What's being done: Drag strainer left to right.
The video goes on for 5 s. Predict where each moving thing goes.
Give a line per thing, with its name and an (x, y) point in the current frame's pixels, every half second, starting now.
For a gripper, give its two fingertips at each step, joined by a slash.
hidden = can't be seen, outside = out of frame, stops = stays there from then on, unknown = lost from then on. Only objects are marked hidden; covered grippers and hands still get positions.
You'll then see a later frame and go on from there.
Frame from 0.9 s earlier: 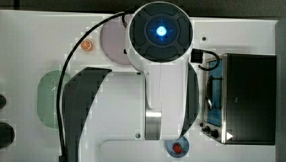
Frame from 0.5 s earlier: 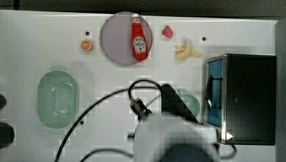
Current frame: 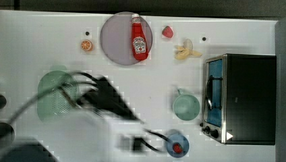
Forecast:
green oval strainer: (58, 99) (58, 99) (58, 99) (58, 99) (62, 98) (67, 98) (73, 98) (88, 100) (103, 101) (117, 100) (134, 99)
gripper: (121, 128)/(100, 100) (56, 119)/(44, 96) (46, 120)/(41, 98) (63, 108)/(63, 89) (77, 104)/(77, 86) (80, 104)/(81, 86) (89, 105)/(90, 87) (102, 106)/(103, 88) (116, 109)/(117, 91) (129, 107)/(129, 89) (145, 103)/(145, 86)

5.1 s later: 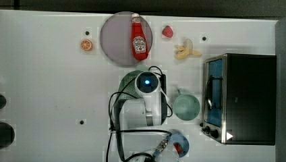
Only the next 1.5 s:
green oval strainer: (138, 99) (151, 101) (155, 102) (155, 102)
gripper: (149, 104)/(149, 86) (163, 107)/(163, 89) (167, 107)/(167, 88) (173, 101)/(165, 80)

